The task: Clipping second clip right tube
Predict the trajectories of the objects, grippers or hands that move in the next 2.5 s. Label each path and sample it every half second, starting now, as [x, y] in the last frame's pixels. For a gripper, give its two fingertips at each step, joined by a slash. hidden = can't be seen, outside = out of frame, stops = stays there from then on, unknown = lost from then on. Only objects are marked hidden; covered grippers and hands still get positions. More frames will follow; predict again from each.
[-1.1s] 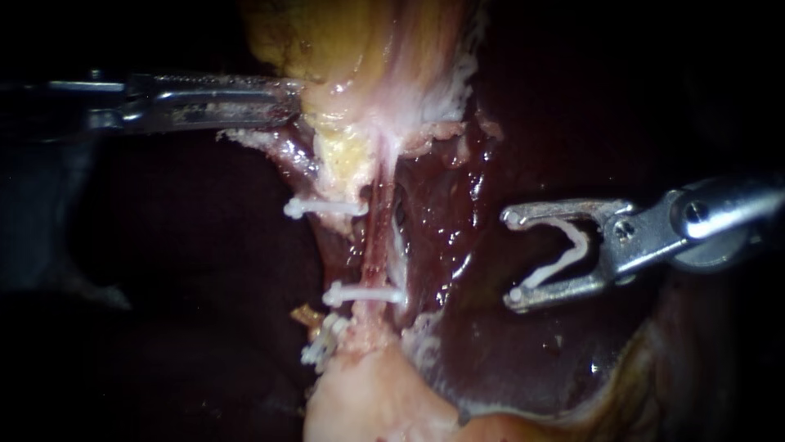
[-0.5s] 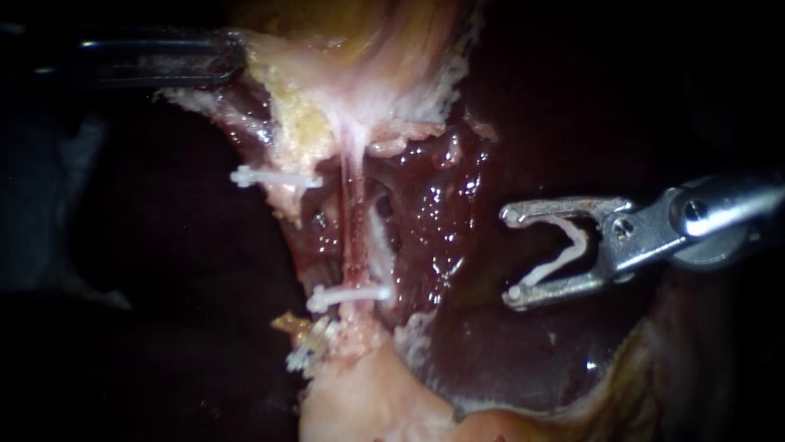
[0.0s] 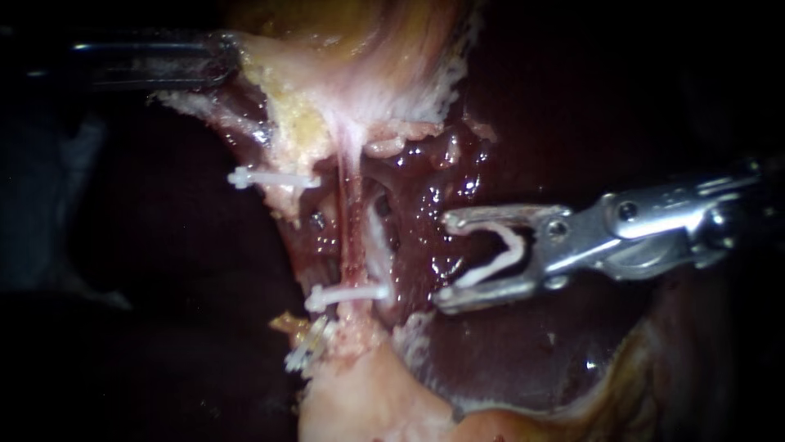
white surgical clip: [488, 257] [408, 267] [361, 278] [349, 300] [335, 325] [329, 309]
thin red tube: [352, 232] [351, 233] [352, 235] [348, 243] [338, 255] [339, 250]
right gripper: [445, 221]/[438, 301] [377, 233]/[360, 308] [325, 248]/[308, 317] [308, 272]/[297, 340] [285, 300]/[283, 366] [278, 299]/[276, 326]

